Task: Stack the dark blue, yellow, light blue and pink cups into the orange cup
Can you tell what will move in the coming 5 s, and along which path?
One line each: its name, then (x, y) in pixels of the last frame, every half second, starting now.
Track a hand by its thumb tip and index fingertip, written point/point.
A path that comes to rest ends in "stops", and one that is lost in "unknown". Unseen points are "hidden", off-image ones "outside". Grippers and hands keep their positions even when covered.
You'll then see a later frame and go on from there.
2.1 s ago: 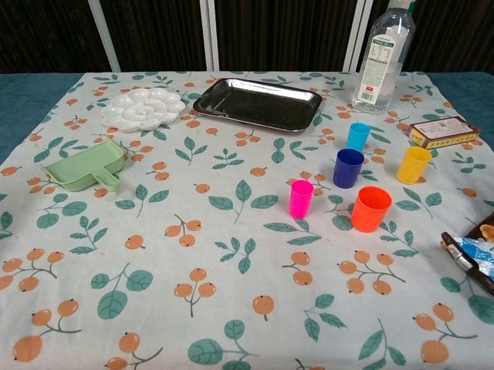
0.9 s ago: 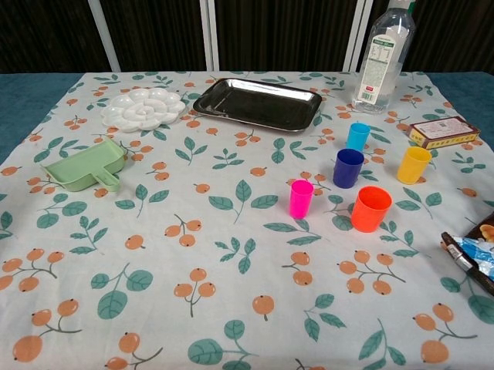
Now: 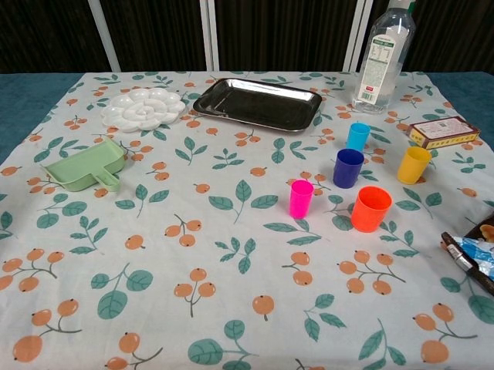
dark blue cup: (348, 168) (348, 168) (348, 168) (348, 168) (348, 168) (348, 168) (349, 168) (360, 154) (386, 141) (396, 157) (387, 172)
five-fingered robot hand: outside (427, 109)/(386, 67) (376, 143)/(341, 109) (367, 160)/(326, 110) (363, 168)/(335, 138) (358, 170)/(337, 148) (357, 168)/(342, 150) (370, 153)/(353, 135) (400, 139)/(378, 120) (412, 157)/(388, 136) (402, 174)/(379, 152)

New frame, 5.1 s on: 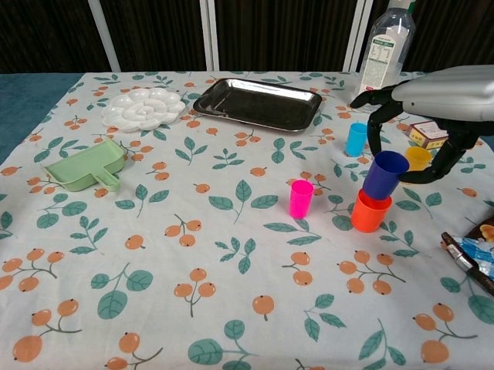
dark blue cup: (385, 175) (378, 193) (372, 206) stops
yellow cup: (414, 165) (414, 165) (414, 165) (414, 165) (414, 165) (414, 165) (414, 165) (414, 165) (414, 165) (413, 155) (415, 156)
five-fingered robot hand: (400, 177)/(377, 155) (402, 188)/(368, 159) (406, 187)/(363, 146) (422, 156)/(378, 105) (455, 124)/(424, 88) (447, 152)/(418, 124) (439, 161)/(414, 138) (431, 166)/(411, 147) (425, 166)/(409, 149) (426, 155)/(410, 137) (434, 157)/(410, 137)

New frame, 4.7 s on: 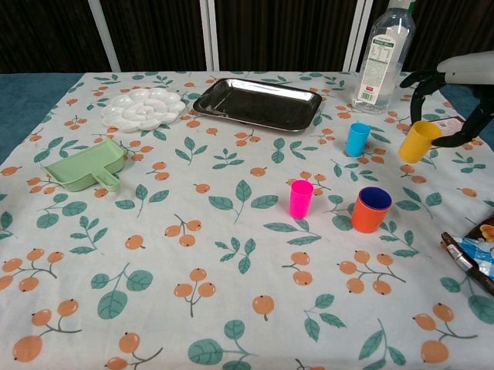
yellow cup: (419, 142) (413, 165) (395, 170) (390, 177) (386, 185) (380, 196) (372, 206) stops
five-fingered robot hand: (433, 142)/(416, 124) (435, 166)/(407, 146) (415, 172)/(389, 151) (408, 179)/(384, 158) (403, 187)/(380, 166) (403, 187)/(371, 153) (408, 140)/(370, 98) (384, 99)/(360, 69) (370, 126)/(351, 100) (367, 138)/(353, 118) (365, 144)/(354, 126)

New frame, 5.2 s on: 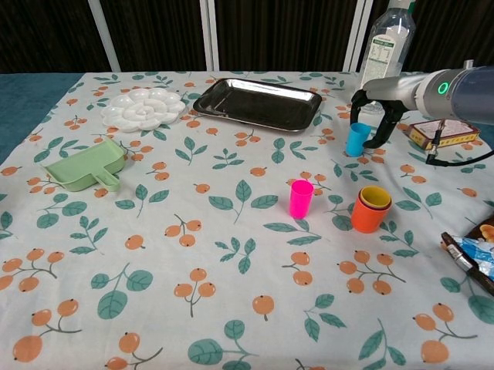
light blue cup: (358, 140) (360, 140) (361, 132) (404, 132) (428, 152) (408, 166) (393, 174) (389, 180) (391, 186) (373, 204) (373, 204)
five-fingered robot hand: (364, 144)/(354, 126) (364, 143)/(357, 127) (367, 134)/(357, 118) (417, 133)/(397, 118) (445, 156)/(420, 138) (423, 171)/(400, 153) (406, 179)/(384, 161) (402, 184)/(381, 166) (404, 191)/(384, 173) (405, 194)/(354, 137) (377, 171)/(326, 117)

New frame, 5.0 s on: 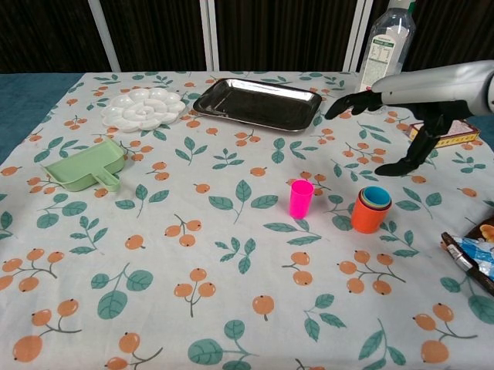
pink cup: (301, 199) (301, 199) (301, 199) (301, 199) (302, 198) (306, 191) (335, 169) (393, 163) (389, 172) (388, 178) (379, 196)
five-fingered robot hand: (377, 171)/(326, 117) (335, 196)/(295, 152) (316, 204)/(289, 177) (310, 203)/(290, 183) (308, 200)/(293, 182) (312, 192)/(300, 175) (344, 168)/(330, 151) (406, 160)/(386, 144) (401, 169)/(382, 153) (399, 177)/(381, 160) (400, 187)/(363, 149)

